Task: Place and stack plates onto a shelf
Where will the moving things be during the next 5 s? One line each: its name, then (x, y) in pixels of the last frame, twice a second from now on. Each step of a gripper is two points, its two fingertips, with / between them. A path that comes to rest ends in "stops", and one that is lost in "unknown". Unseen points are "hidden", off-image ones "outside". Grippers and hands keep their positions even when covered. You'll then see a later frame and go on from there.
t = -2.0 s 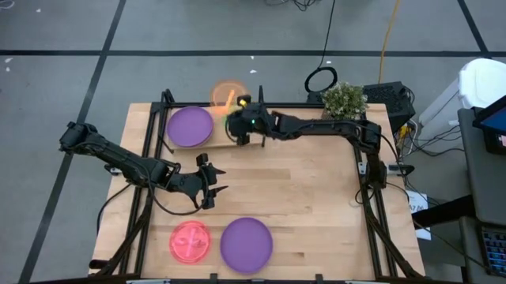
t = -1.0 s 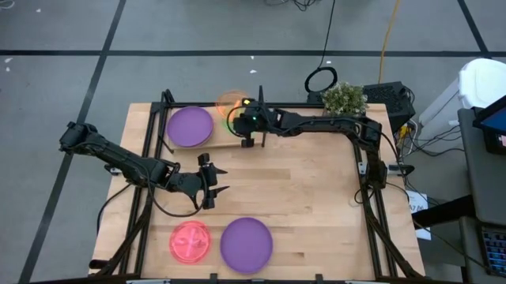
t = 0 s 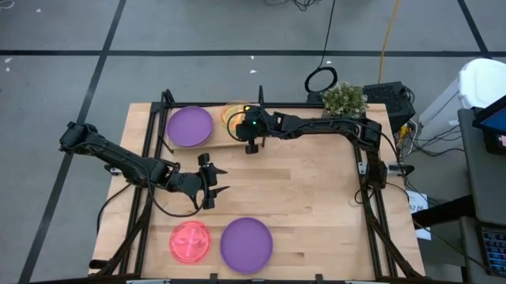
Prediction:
robot's left gripper: (228, 173)/(229, 186) (228, 173)/(229, 186) (228, 173)/(229, 186) (225, 181)/(226, 194) (213, 203)/(213, 216) (196, 229)/(194, 243) (198, 242)/(195, 256) (215, 244)/(209, 256) (225, 245)/(217, 254) (225, 241)/(220, 245) (228, 240)/(225, 242)
robot's right gripper: (237, 129)/(237, 129) (237, 130)/(237, 128) (236, 131)/(236, 128) (251, 149)/(251, 146) (272, 181)/(272, 178) (281, 190)/(281, 186) (283, 202)/(283, 198) (279, 196)/(278, 192) (276, 186)/(276, 183) stops

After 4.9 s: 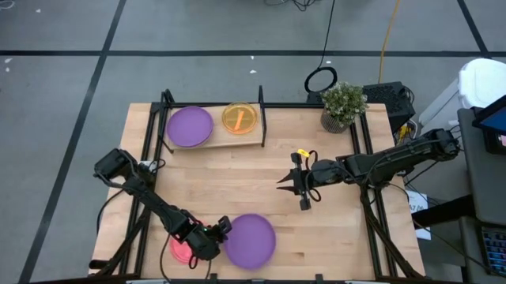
purple plate: (250, 241) (251, 234) (253, 219) (241, 181) (222, 141) (204, 119) (191, 117) (189, 121) stops
robot's left gripper: (227, 239)/(224, 241) (230, 241)/(228, 243) (234, 233)/(234, 234) (226, 202)/(225, 202) (215, 162)/(215, 162) (205, 140)/(205, 141) (198, 136)/(198, 137) (195, 139)/(196, 140) (193, 134)/(197, 140) (193, 133)/(199, 143) (198, 170)/(201, 181)

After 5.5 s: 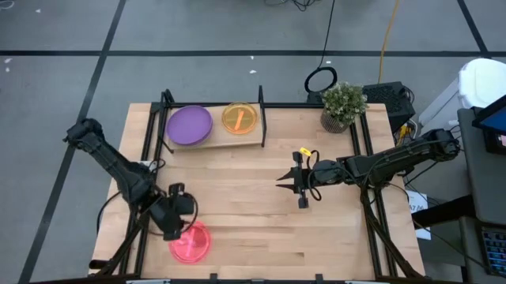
translucent pink plate: (190, 241) (190, 241) (190, 241) (191, 242) (191, 242) (192, 242) (192, 243) (192, 241) (199, 226) (219, 192) (236, 155)
robot's left gripper: (191, 210)/(190, 223) (190, 218)/(189, 228) (192, 217)/(192, 226) (199, 217)/(199, 225) (200, 219)/(199, 227) (198, 219)/(198, 224) (198, 221)/(197, 225) (198, 223)/(198, 223) (200, 209)/(200, 210) (210, 178)/(210, 178) (220, 147)/(220, 147)
robot's right gripper: (275, 184)/(275, 180) (275, 184)/(275, 180) (275, 184)/(275, 180) (276, 184)/(275, 180) (276, 184)/(275, 180) (276, 184)/(275, 180) (276, 184)/(275, 180) (276, 184)/(275, 180) (276, 184)/(275, 180) (273, 172)/(274, 168) (264, 161)/(266, 158)

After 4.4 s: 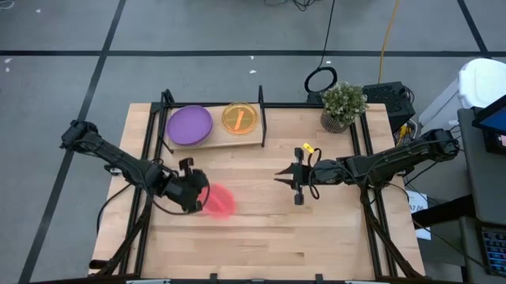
translucent pink plate: (215, 200) (233, 164) (237, 130) (238, 103) (239, 100) (240, 103) (239, 111) (239, 118) stops
robot's left gripper: (208, 185)/(208, 185) (218, 153)/(219, 153) (222, 125)/(222, 125) (217, 103)/(217, 103) (222, 100)/(222, 100) (220, 105)/(220, 105) (221, 107)/(222, 107) (222, 107)/(225, 109) (228, 128)/(230, 131) (226, 159)/(226, 159) (221, 179)/(221, 179)
robot's right gripper: (274, 179)/(274, 175) (267, 162)/(268, 159) (261, 163)/(263, 158) (261, 166)/(263, 161) (267, 170)/(269, 165) (268, 171)/(269, 166) (268, 172)/(269, 167) (268, 172)/(269, 167) (268, 172)/(269, 169) (269, 177)/(269, 177) (289, 180)/(289, 180)

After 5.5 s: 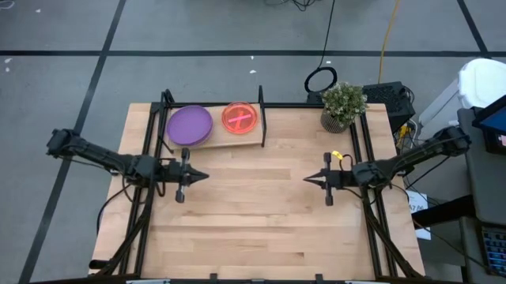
robot's left gripper: (209, 177)/(209, 177) (206, 178)/(206, 178) (201, 181)/(201, 181) (198, 178)/(198, 178) (196, 175)/(196, 175) (195, 174)/(195, 174) (196, 175)/(196, 175) (197, 176)/(197, 176) (198, 175)/(198, 175) (199, 171)/(199, 171) (200, 170)/(200, 171)
robot's right gripper: (303, 180)/(303, 180) (308, 180)/(308, 180) (310, 181)/(310, 181) (311, 178)/(311, 178) (320, 176)/(320, 176) (317, 174)/(317, 174) (317, 169)/(317, 169) stops

